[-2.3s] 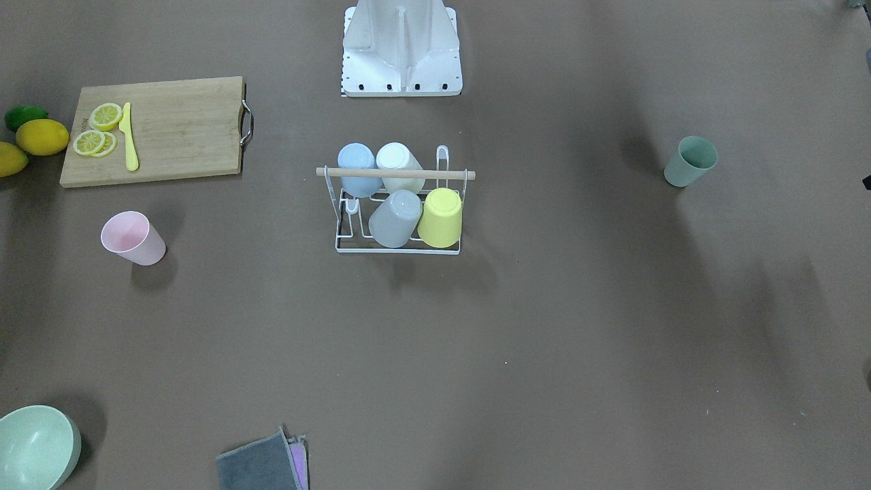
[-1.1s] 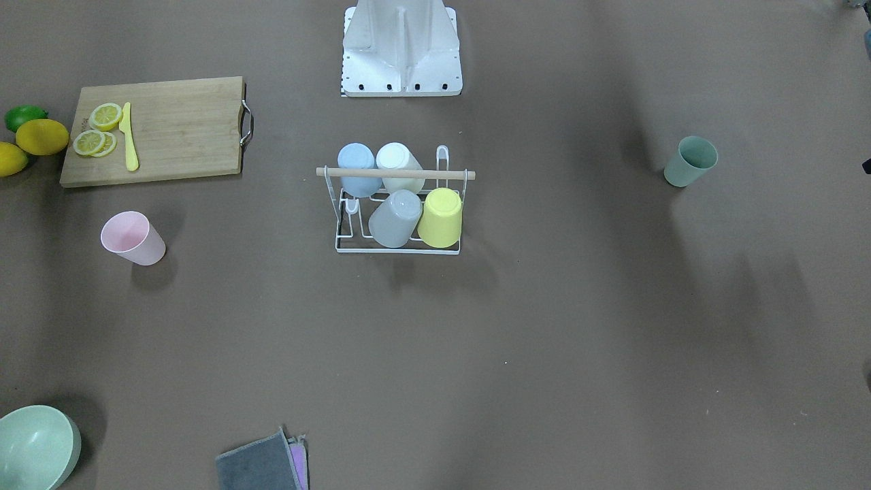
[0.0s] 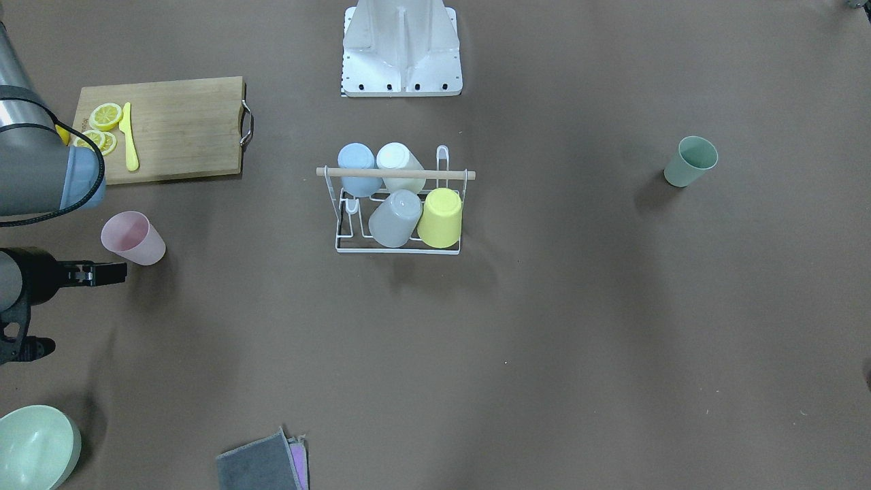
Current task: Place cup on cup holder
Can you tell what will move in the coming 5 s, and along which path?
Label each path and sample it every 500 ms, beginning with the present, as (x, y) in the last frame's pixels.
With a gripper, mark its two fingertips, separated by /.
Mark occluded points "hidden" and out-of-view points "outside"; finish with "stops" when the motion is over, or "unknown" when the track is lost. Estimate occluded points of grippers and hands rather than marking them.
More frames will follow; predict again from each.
green cup: (690, 161) (690, 161) (690, 161) (690, 161) (690, 161) (690, 161) (690, 160) (685, 149) (682, 143) stops
robot's left gripper: outside outside/(845, 263) (803, 231)/(755, 245) (744, 207)/(701, 218) (729, 179)/(687, 188) (720, 172)/(678, 179) (712, 165)/(676, 171) (699, 162)/(672, 167) (681, 165)/(681, 165) (686, 164)/(675, 166) (708, 164)/(669, 172)
robot's right gripper: (123, 269)/(66, 268) (134, 271)/(79, 273) (137, 269)/(84, 268) (150, 260)/(97, 260) (162, 253)/(111, 252) (159, 252)/(109, 252) (156, 253)/(107, 252) (162, 255)/(114, 253) (165, 253)/(118, 252) (165, 251)/(119, 249) (163, 247)/(120, 245)

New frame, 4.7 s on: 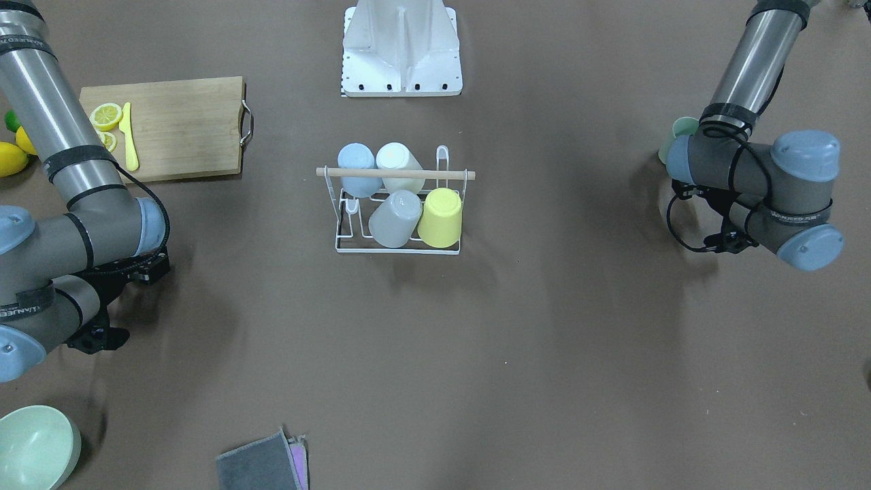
pink cup: hidden hidden hidden hidden hidden (159, 274) (159, 255) (167, 240) (199, 234) (232, 229) (271, 215)
green cup: (682, 143) (681, 143) (680, 143) hidden hidden hidden hidden (766, 218) (769, 268) (772, 317) (694, 280)
robot's left gripper: (695, 163)/(671, 168) (708, 163)/(668, 172) (699, 152)/(659, 160) (698, 140)/(659, 148) (681, 136)/(653, 143) (682, 140)/(655, 148) (714, 166)/(687, 175) (765, 231)/(740, 238) (810, 306)/(781, 312) (811, 363)/(779, 360) (722, 346)/(686, 320)
robot's right gripper: (164, 251)/(119, 248) (163, 246)/(124, 244) (166, 247)/(131, 246) (167, 261)/(133, 269) (170, 281)/(143, 300) (190, 268)/(176, 298) (189, 233)/(195, 277) (165, 216)/(184, 263) (197, 212)/(213, 254) (233, 203)/(247, 242) (281, 184)/(298, 219)

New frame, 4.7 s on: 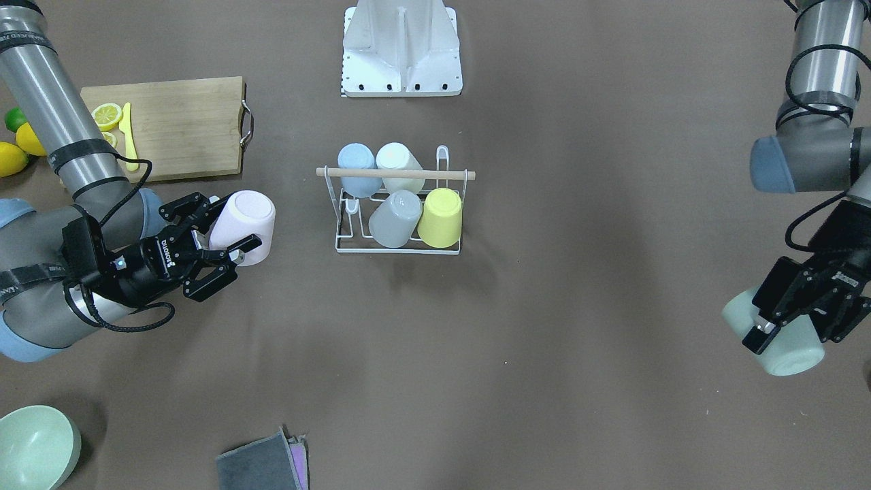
pink cup: (242, 227) (284, 210) (325, 192) (338, 187) (340, 187) (342, 192) (346, 201) (350, 211) stops
green cup: (773, 332) (659, 257) (545, 181) (479, 145) (453, 128) (448, 129) (447, 144) (446, 160) stops
robot's left gripper: (789, 365)/(757, 355) (687, 324)/(649, 292) (557, 213)/(520, 170) (472, 170)/(439, 135) (456, 149)/(424, 116) (459, 161)/(428, 133) (458, 170)/(428, 143) (459, 167)/(427, 140) (470, 162)/(426, 123) (536, 197)/(476, 164) (707, 302)/(627, 288)
robot's right gripper: (243, 199)/(257, 237) (298, 178)/(316, 212) (329, 162)/(348, 194) (335, 160)/(353, 190) (337, 162)/(355, 191) (341, 162)/(358, 191) (341, 160)/(361, 192) (336, 159)/(359, 198) (319, 166)/(346, 214) (298, 188)/(330, 251) (287, 218)/(312, 261)

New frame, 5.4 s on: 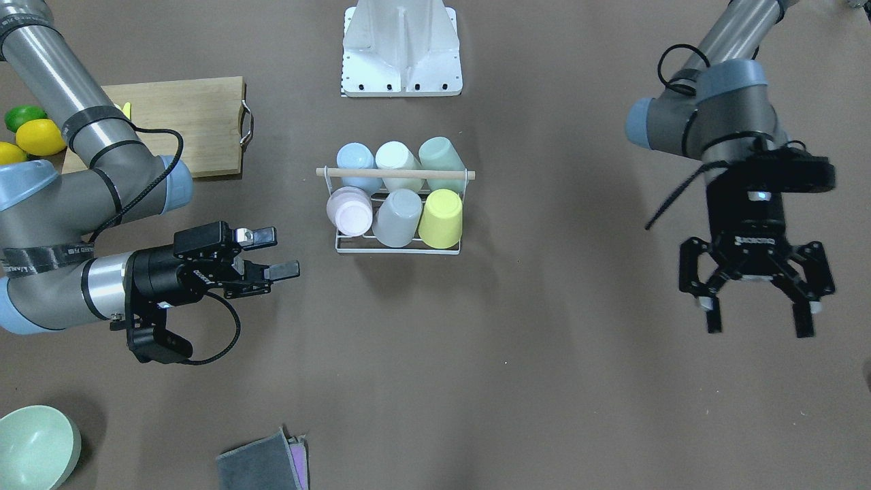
robot's left gripper: (868, 360)/(783, 363) outside outside outside outside outside outside/(860, 126) outside/(862, 129) outside/(850, 149) outside/(855, 172) outside/(858, 178)
robot's right gripper: (276, 254)/(291, 273) (277, 255)/(265, 243) (258, 218)/(224, 213) (173, 221)/(125, 237) (69, 218)/(15, 240) outside outside outside stops

